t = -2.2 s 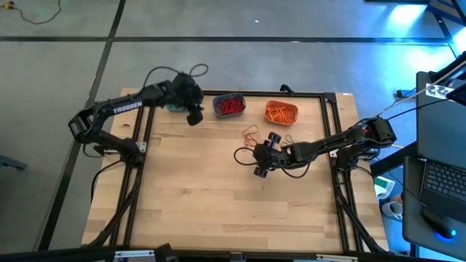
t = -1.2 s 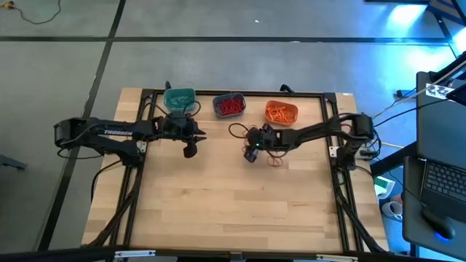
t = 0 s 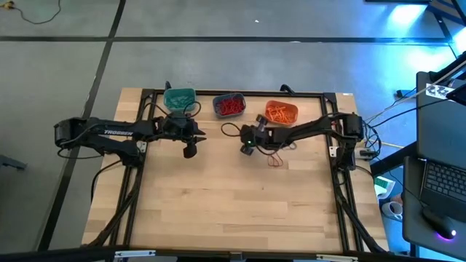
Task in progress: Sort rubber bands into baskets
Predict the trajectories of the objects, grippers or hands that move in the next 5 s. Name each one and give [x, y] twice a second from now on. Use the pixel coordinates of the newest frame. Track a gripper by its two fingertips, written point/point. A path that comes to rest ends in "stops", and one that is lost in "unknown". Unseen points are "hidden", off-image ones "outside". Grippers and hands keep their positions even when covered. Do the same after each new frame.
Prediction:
red rubber band: [275, 159] [275, 159] [275, 159] [275, 159] [275, 159] hidden hidden [275, 159] hidden [232, 106] [231, 105]
robot's right gripper: [247, 131]/[247, 130] [230, 112]/[230, 112] [232, 102]/[234, 100] [246, 120]/[250, 112] [278, 146]/[281, 138] [287, 155]/[290, 148] [273, 163]/[275, 156] [270, 155]/[270, 155] [248, 140]/[248, 140] [234, 110]/[234, 110] [233, 99]/[233, 99]

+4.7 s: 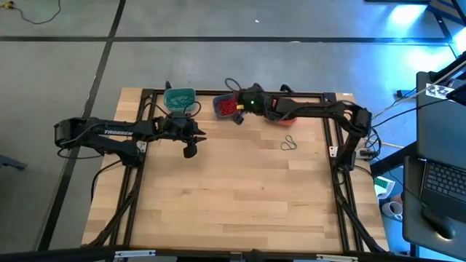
green rubber band: [288, 143] [288, 143] [288, 143] hidden hidden hidden [248, 152] [239, 154] [232, 157] [228, 159] [225, 160]
robot's left gripper: [205, 135]/[206, 139] [205, 135]/[206, 139] [205, 135]/[205, 139] [205, 135]/[205, 139] [205, 135]/[205, 139] [205, 135]/[206, 139] [208, 139]/[208, 143] [219, 149]/[219, 153] [229, 150]/[228, 155] [232, 151]/[232, 156] [233, 156]/[233, 156]
robot's right gripper: [235, 101]/[235, 101] [232, 102]/[235, 99] [251, 118]/[255, 111] [281, 147]/[285, 140] [287, 147]/[292, 141] [285, 146]/[285, 146] [259, 149]/[259, 149] [238, 148]/[238, 148] [233, 148]/[233, 147] [229, 154]/[229, 153] [226, 156]/[226, 155]

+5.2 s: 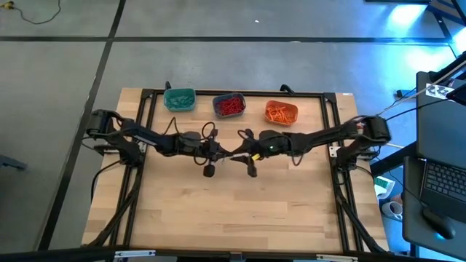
green rubber band: [224, 159] [203, 124] hidden hidden hidden hidden [179, 100] stops
robot's left gripper: [233, 155]/[233, 155] [205, 115]/[205, 115] [177, 88]/[178, 88] [172, 97]/[176, 100] [171, 94]/[176, 97] [176, 106]/[180, 110] [196, 129]/[198, 135] [190, 133]/[191, 140] [186, 133]/[187, 140] stops
robot's right gripper: [229, 159]/[229, 155] [244, 156]/[245, 150] [245, 151]/[246, 145] [245, 151]/[246, 145] [245, 151]/[246, 145] [244, 151]/[246, 145] [244, 151]/[246, 145] [245, 150]/[245, 148] [262, 150]/[262, 149] [282, 148]/[282, 147] [292, 144]/[292, 143]

